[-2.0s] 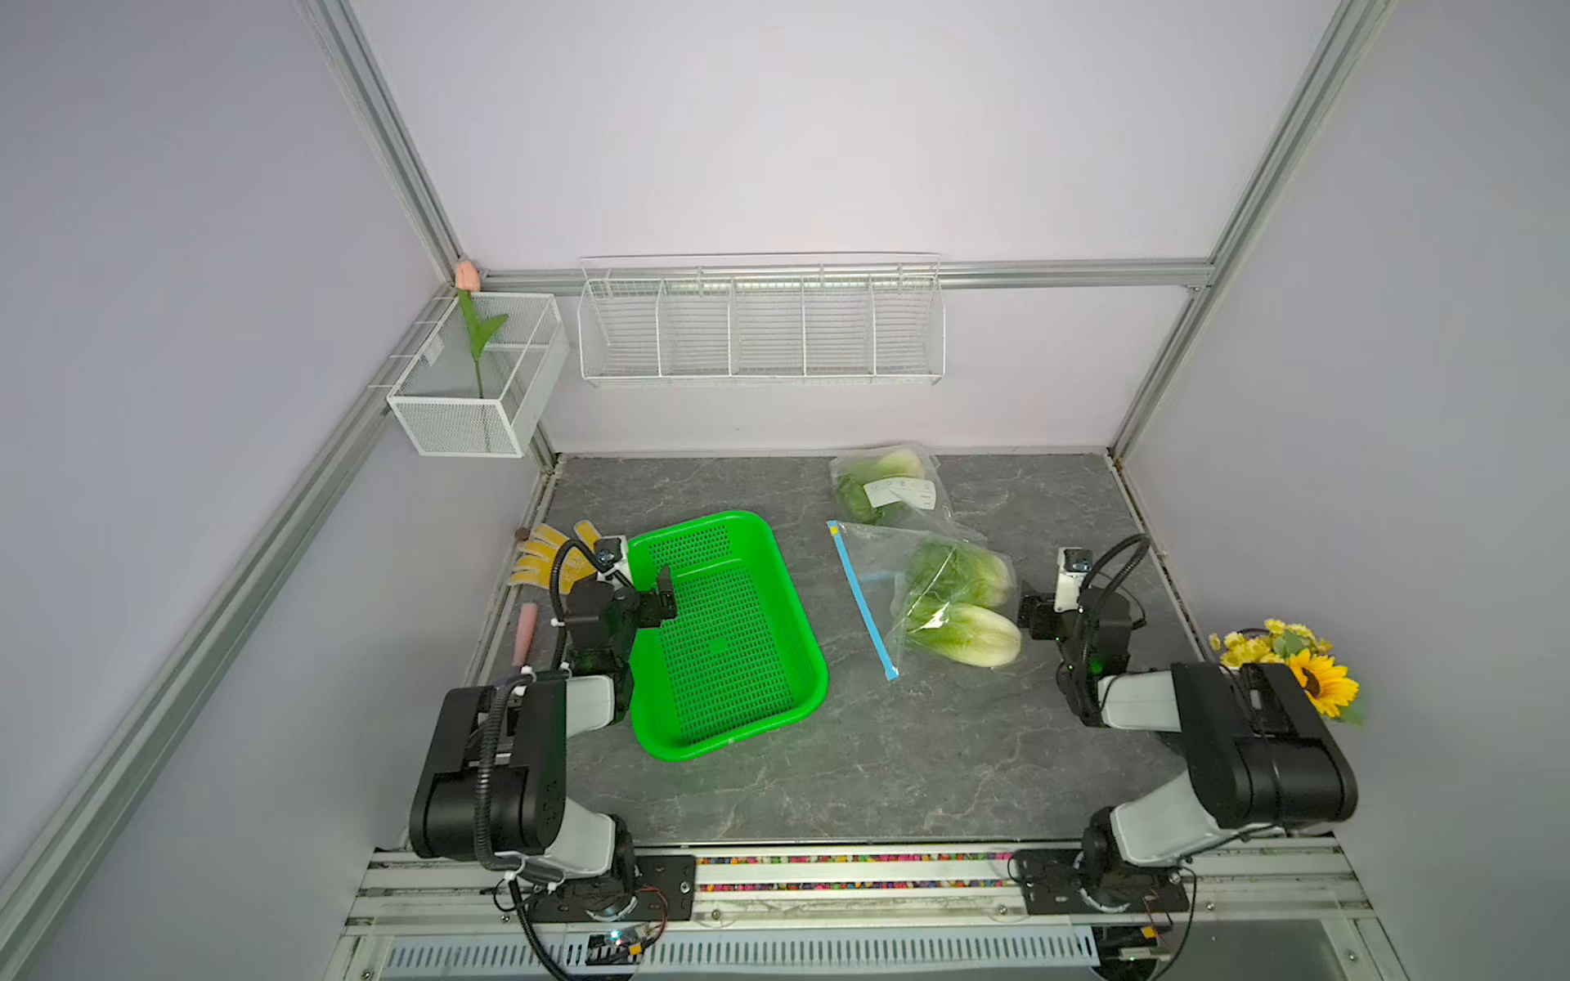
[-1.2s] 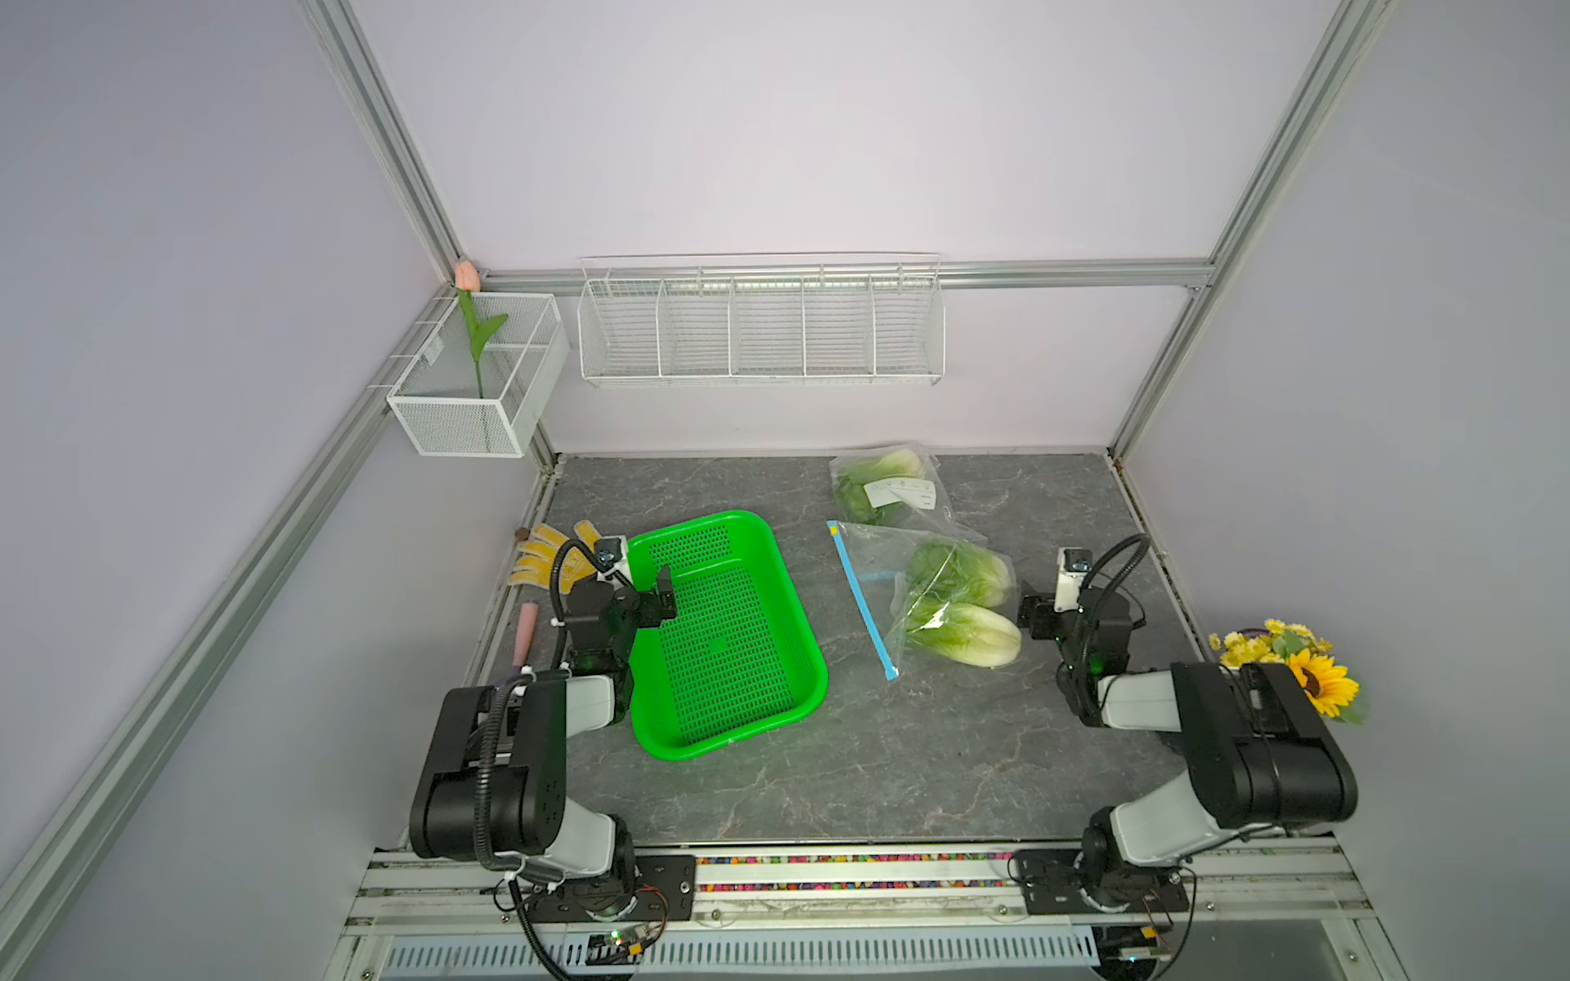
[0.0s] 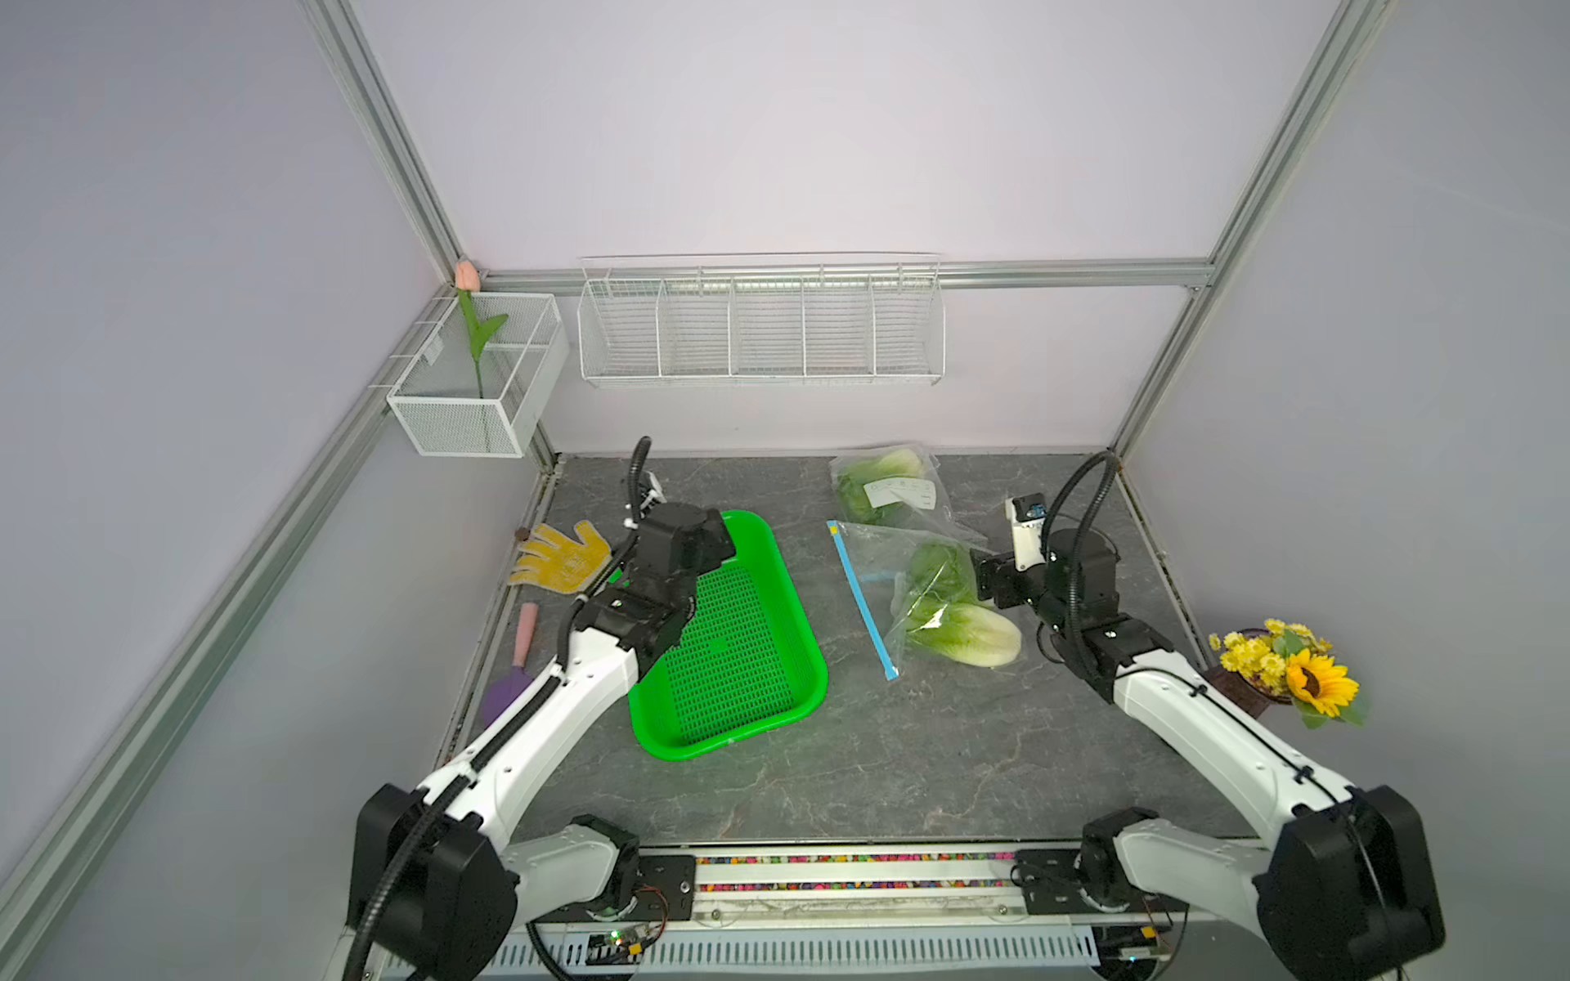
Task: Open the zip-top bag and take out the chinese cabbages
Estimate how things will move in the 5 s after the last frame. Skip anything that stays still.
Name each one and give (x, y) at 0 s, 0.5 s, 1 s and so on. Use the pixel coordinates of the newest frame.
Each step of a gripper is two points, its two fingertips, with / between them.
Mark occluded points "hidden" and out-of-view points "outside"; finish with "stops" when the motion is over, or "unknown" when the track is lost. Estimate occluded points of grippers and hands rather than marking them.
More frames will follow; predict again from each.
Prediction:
green plastic basket: (716, 633) (716, 633) (716, 633) (714, 631) (680, 589) (670, 564) stops
clear zip-top bag with blue zipper: (930, 598) (930, 598) (930, 598) (930, 598) (930, 598) (930, 598) (930, 598) (930, 598) (920, 594) (908, 587) (895, 581)
chinese cabbage: (959, 574) (959, 574) (959, 574) (959, 574) (959, 574) (959, 574) (959, 574) (959, 574) (939, 575) (913, 577) (888, 579)
chinese cabbage: (964, 633) (964, 633) (964, 633) (964, 633) (964, 633) (964, 633) (964, 633) (964, 633) (947, 631) (926, 628) (905, 625)
left gripper: (729, 544)/(702, 525) (823, 512)/(803, 497) (809, 569)/(793, 554) (799, 581)/(790, 572) (770, 554)/(762, 548) (767, 540)/(756, 535) (760, 532)/(744, 523) (750, 524)/(729, 510) (740, 524)/(724, 501) (729, 527)/(721, 493) (719, 530)/(719, 486)
right gripper: (981, 591)/(989, 562) (967, 607)/(973, 578) (966, 608)/(972, 579) (966, 608)/(972, 579) (963, 610)/(967, 581) (960, 609)/(965, 579) (930, 609)/(927, 579) (891, 610)/(876, 579) (882, 581)/(870, 556) (880, 544)/(874, 528) (878, 508)/(878, 500)

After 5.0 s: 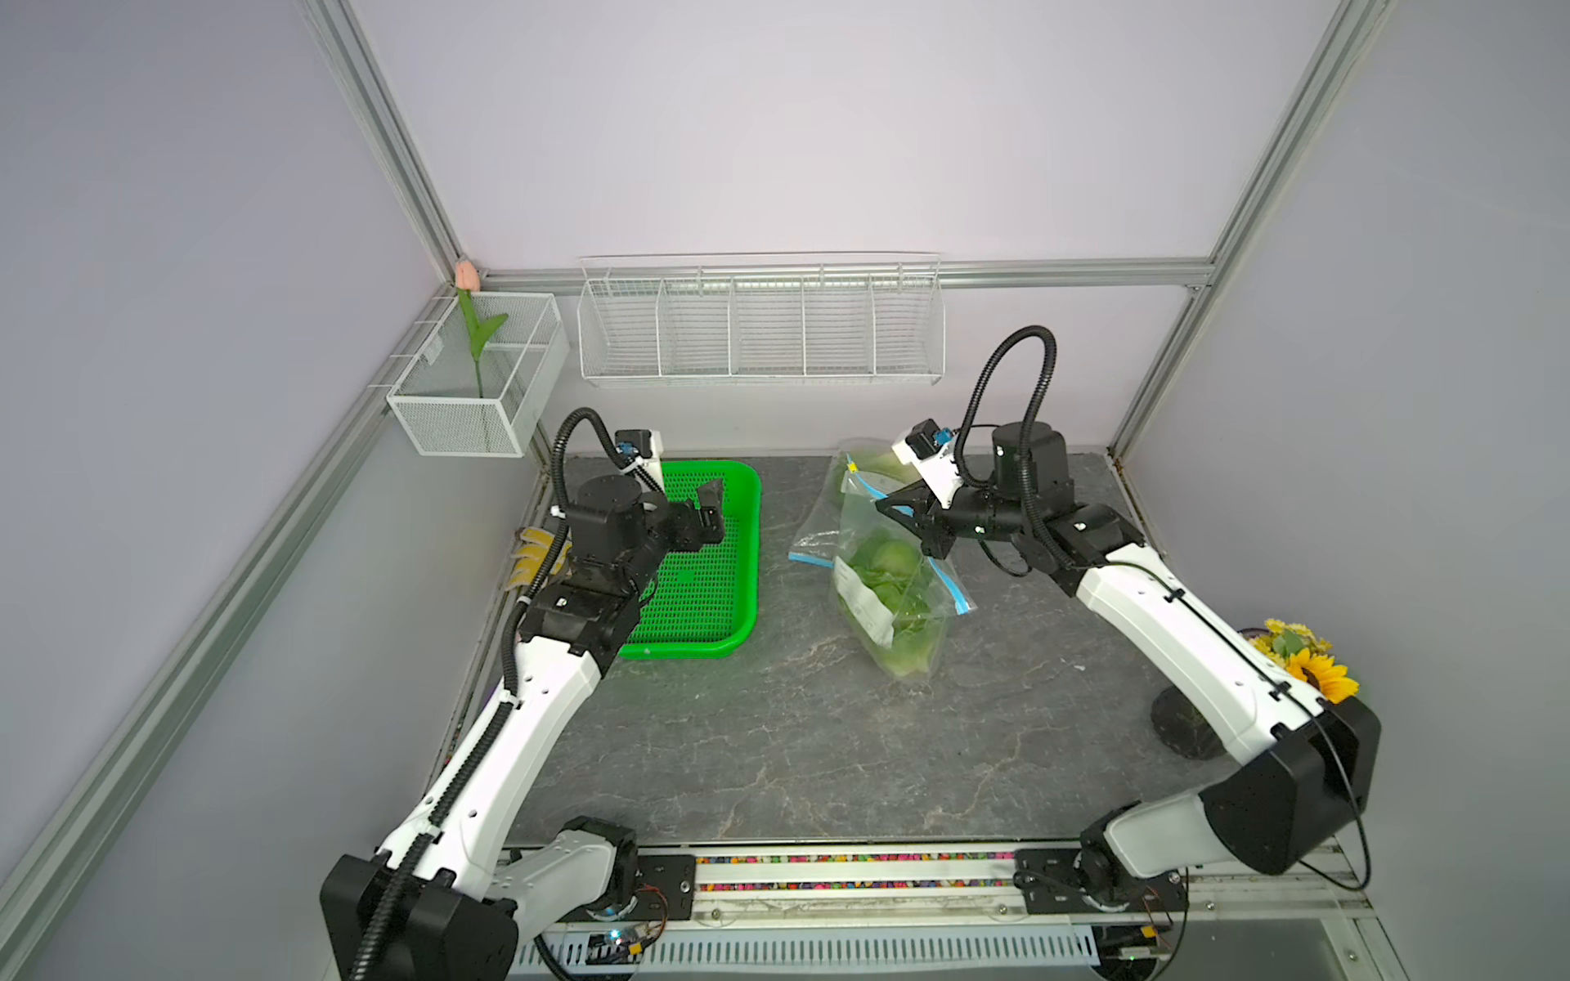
clear zip-top bag with blue zipper: (895, 581) (891, 616) (900, 616) (903, 618) (905, 618) (903, 616) (903, 616) (903, 616) (900, 615) (859, 598) (854, 594)
chinese cabbage: (888, 579) (866, 618) (876, 611) (876, 616) (876, 618) (871, 616) (871, 616) (871, 616) (868, 615) (832, 598) (834, 594)
chinese cabbage: (905, 625) (905, 655) (915, 643) (918, 647) (920, 650) (915, 645) (915, 645) (915, 645) (912, 644) (871, 633) (866, 630)
left gripper: (719, 530)/(719, 486) (770, 584)/(756, 544) (829, 574)/(817, 537) (834, 559)/(832, 552) (834, 559)/(832, 552) (834, 557)/(832, 552) (834, 557)/(832, 552) (834, 557)/(832, 552) (831, 556)/(829, 550) (792, 537)/(790, 530) (785, 525)/(782, 520)
right gripper: (878, 508)/(878, 500) (866, 549)/(866, 542) (873, 567)/(873, 559) (873, 569)/(873, 562) (868, 564)/(881, 517) (836, 549)/(848, 516) (830, 549)/(836, 532) (832, 549)/(834, 540) (854, 550)/(854, 542) (888, 554)/(888, 547) (942, 576)/(942, 569)

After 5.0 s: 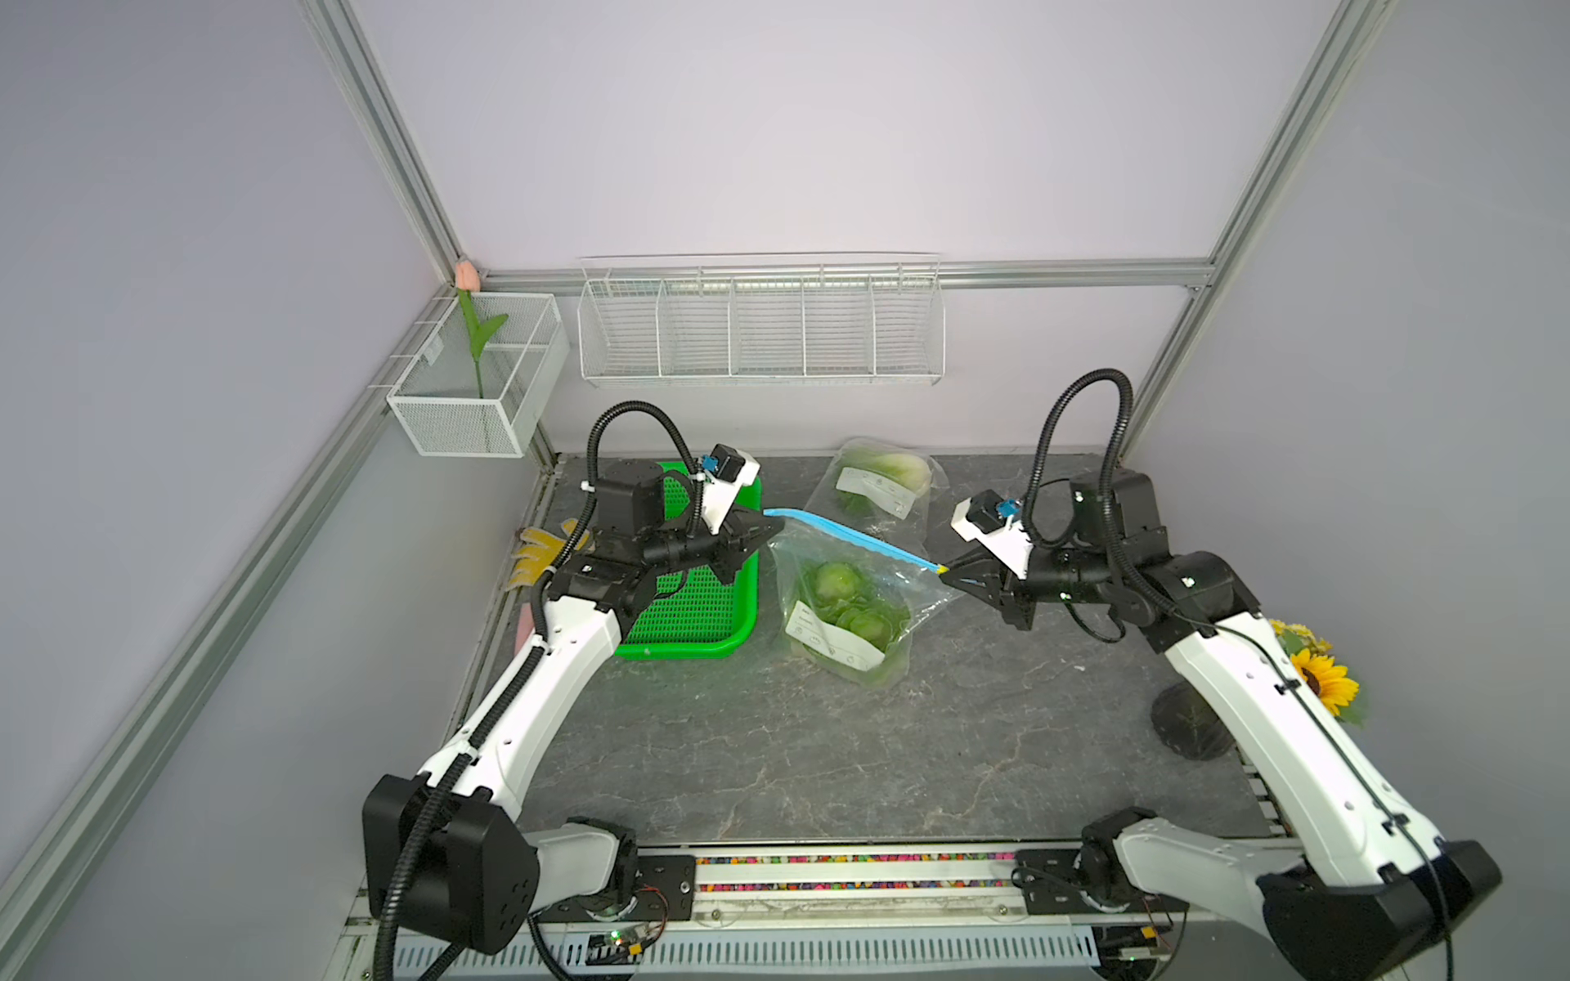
clear zip-top bag with blue zipper: (854, 594) (854, 591) (854, 594) (861, 596) (863, 601) (864, 599) (868, 592) (951, 568) (938, 575) (920, 581) (913, 584)
chinese cabbage: (834, 594) (832, 591) (832, 596) (834, 596) (836, 598) (838, 598) (845, 596) (937, 563) (947, 576) stops
chinese cabbage: (866, 630) (863, 628) (861, 633) (861, 635) (863, 638) (864, 637) (866, 636) (954, 604) (963, 623) (932, 634) (923, 635)
left gripper: (785, 525)/(782, 520) (782, 522)/(780, 517) (793, 528)/(790, 523) (795, 533)/(793, 528) (797, 537)/(795, 532) (799, 540)/(793, 528) (808, 552)/(786, 507) (821, 529)/(789, 479) (838, 540)/(821, 497) (851, 539)/(839, 501) (873, 526)/(859, 493)
right gripper: (942, 576)/(942, 569) (957, 584)/(957, 576) (944, 586)/(946, 576) (928, 556)/(957, 506) (876, 547)/(887, 513) (880, 549)/(882, 537) (901, 523)/(901, 515) (972, 490)/(972, 483) (944, 497)/(944, 490) (913, 502)/(913, 495) (918, 511)/(915, 497)

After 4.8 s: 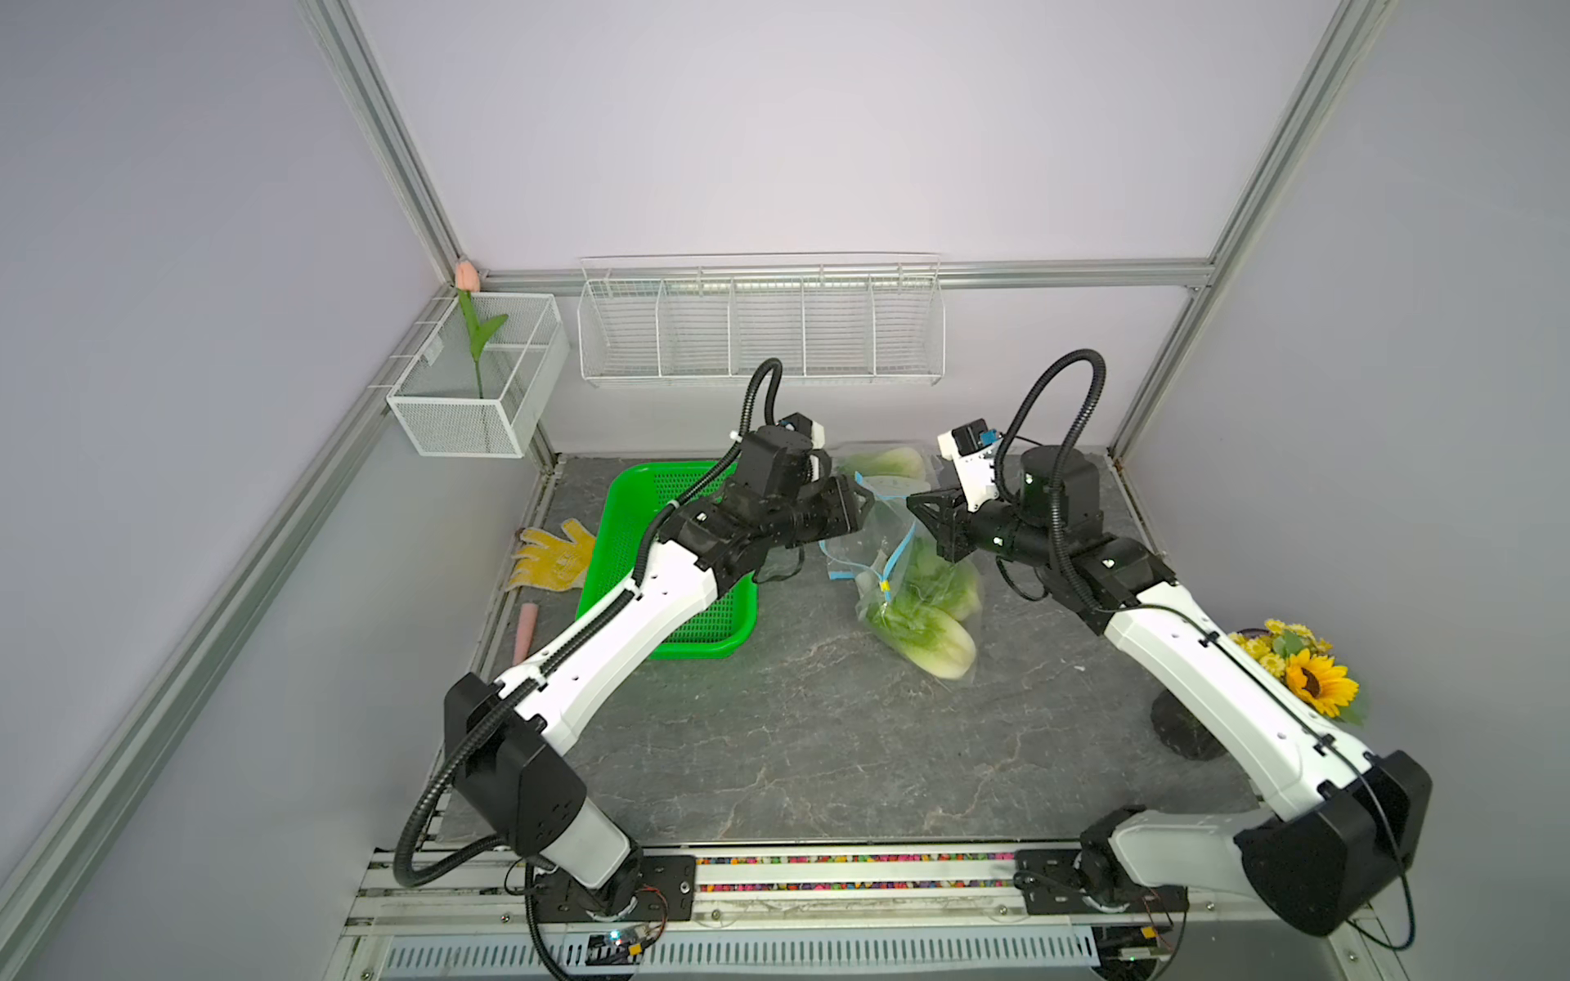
clear zip-top bag with blue zipper: (915, 581) (911, 587) (907, 593) (903, 596) (901, 596) (905, 598) (910, 601) (910, 601) (908, 601) (896, 594) (883, 589)
chinese cabbage: (939, 581) (937, 581) (934, 581) (929, 580) (925, 579) (924, 580) (922, 581) (922, 581) (921, 581) (908, 572) (894, 565)
chinese cabbage: (925, 635) (920, 635) (915, 635) (910, 634) (906, 633) (911, 634) (918, 638) (918, 638) (916, 636) (902, 630) (887, 626)
left gripper: (868, 520)/(854, 486) (877, 532)/(865, 500) (886, 544)/(875, 515) (888, 556)/(880, 529) (885, 567)/(880, 540) (895, 575)/(892, 545) (902, 587)/(902, 558) (903, 583)/(903, 565) (903, 581)/(903, 567) (887, 571)/(887, 556) (868, 563)/(869, 548)
right gripper: (905, 503)/(905, 495) (933, 520)/(927, 499) (961, 537)/(949, 503) (973, 557)/(964, 526) (969, 577)/(969, 560) (951, 579)/(955, 567) (942, 573)/(944, 565) (958, 584)/(962, 573) (953, 603)/(958, 592) (970, 604)/(975, 595) (974, 597)/(980, 586)

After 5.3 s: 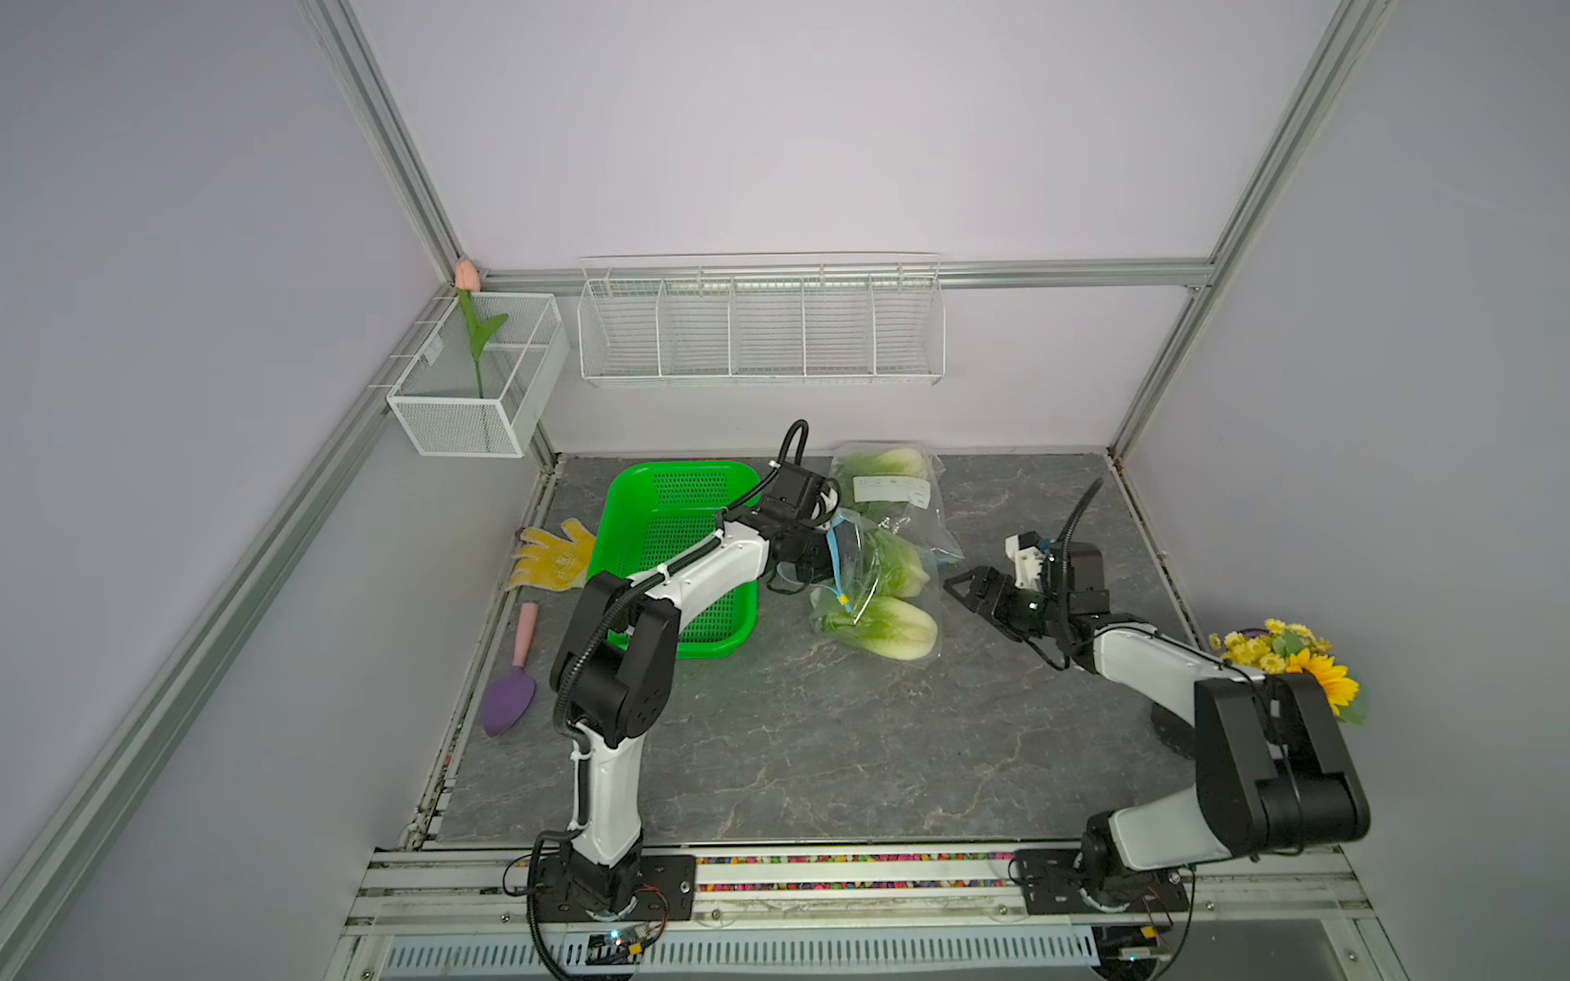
clear zip-top bag with blue zipper: (878, 589) (878, 596) (882, 593) (879, 589) (873, 589) (871, 591) (871, 591) (868, 584) (862, 573) (862, 563) (863, 555)
chinese cabbage: (886, 567) (883, 574) (880, 571) (871, 566) (863, 565) (861, 567) (861, 567) (850, 557) (819, 550) (774, 532) (723, 496)
chinese cabbage: (881, 628) (878, 633) (885, 631) (884, 628) (878, 628) (878, 628) (878, 628) (881, 618) (888, 606) (895, 595) (896, 588)
left gripper: (859, 567)/(861, 549) (861, 584)/(863, 554) (858, 575)/(861, 554) (848, 567)/(850, 549) (839, 569)/(841, 551) (839, 574)/(841, 554) (839, 574)/(841, 554) (828, 557)/(829, 540) (798, 549)/(798, 531) (753, 536)/(750, 515) (708, 510)/(699, 489)
right gripper: (945, 589)/(954, 576) (920, 613)/(927, 596) (936, 609)/(938, 602) (964, 607)/(966, 596) (956, 616)/(963, 595) (893, 652)/(913, 618) (893, 643)/(910, 618) (899, 634)/(916, 610) (909, 624)/(926, 600) (917, 618)/(934, 593) (920, 616)/(937, 591)

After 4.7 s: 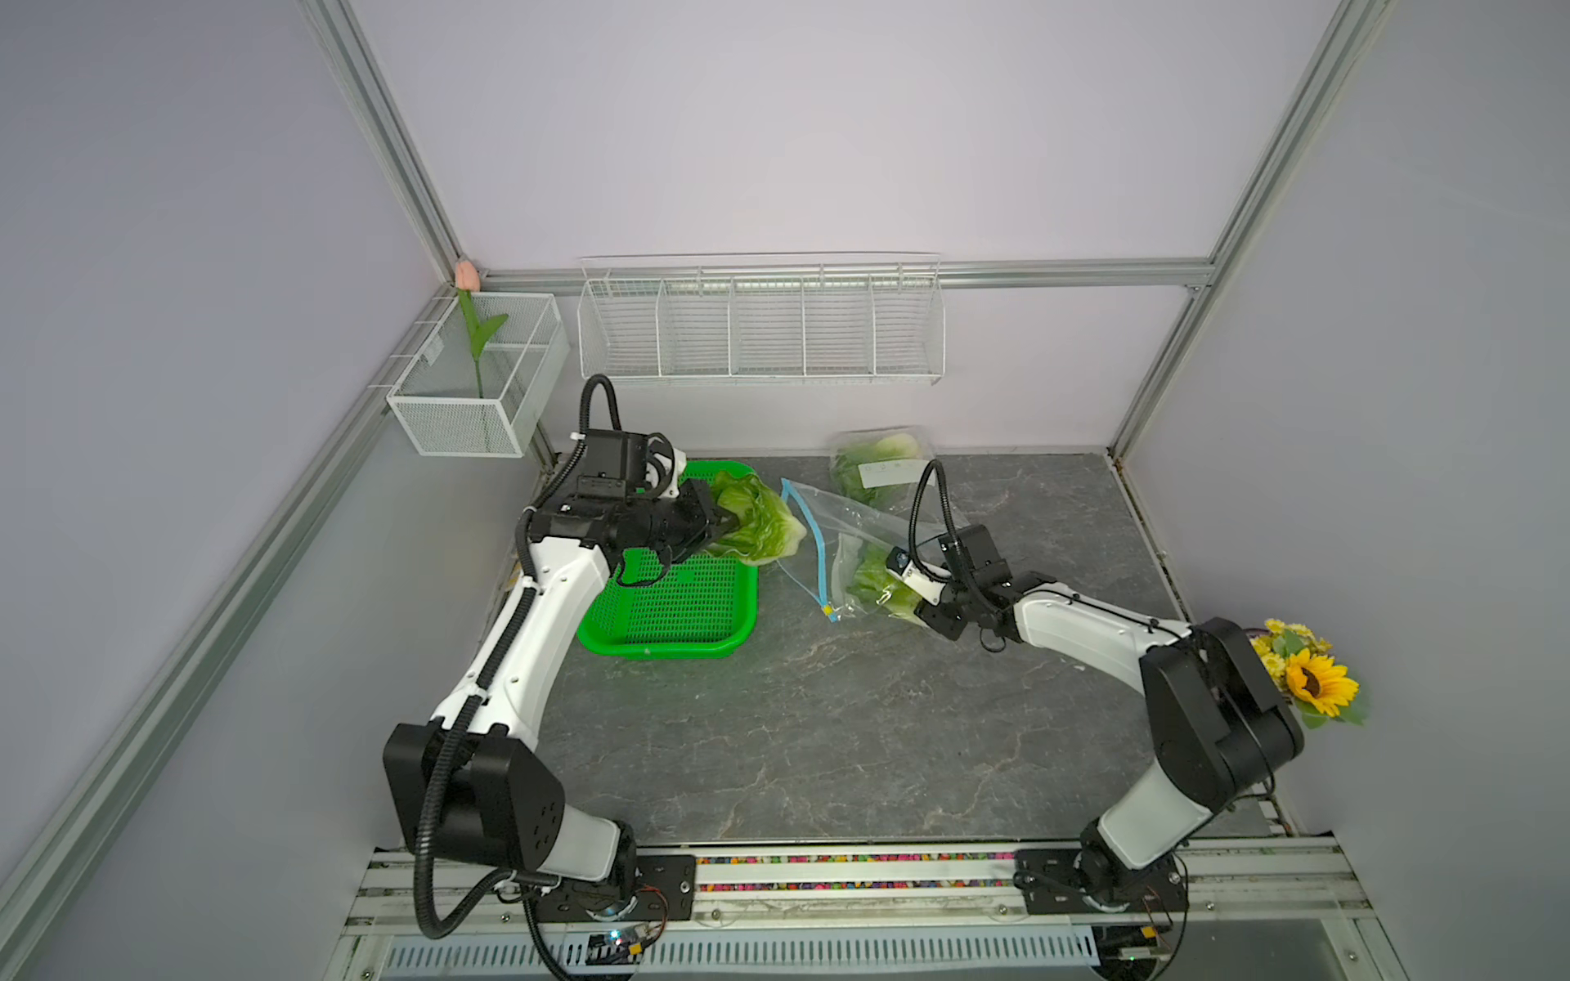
chinese cabbage: (756, 520) (702, 481) (677, 476) (670, 499) (666, 521) (670, 537) stops
left gripper: (734, 527)/(729, 505) (692, 498)/(679, 478) (672, 493)/(660, 473) (671, 513)/(657, 494) (670, 534)/(654, 511) (672, 551)/(652, 515) (677, 554)/(665, 515) (668, 535)/(651, 506) (698, 513)/(678, 486) (760, 509)/(747, 481) (791, 524)/(781, 494)
right gripper: (920, 616)/(937, 591) (920, 616)/(937, 591) (920, 616)/(937, 591) (920, 617)/(937, 592) (920, 618)/(937, 594) (920, 618)/(937, 594) (920, 619)/(938, 594) (920, 625)/(944, 596) (936, 627)/(947, 592) (964, 615)/(946, 577) (978, 607)/(963, 571)

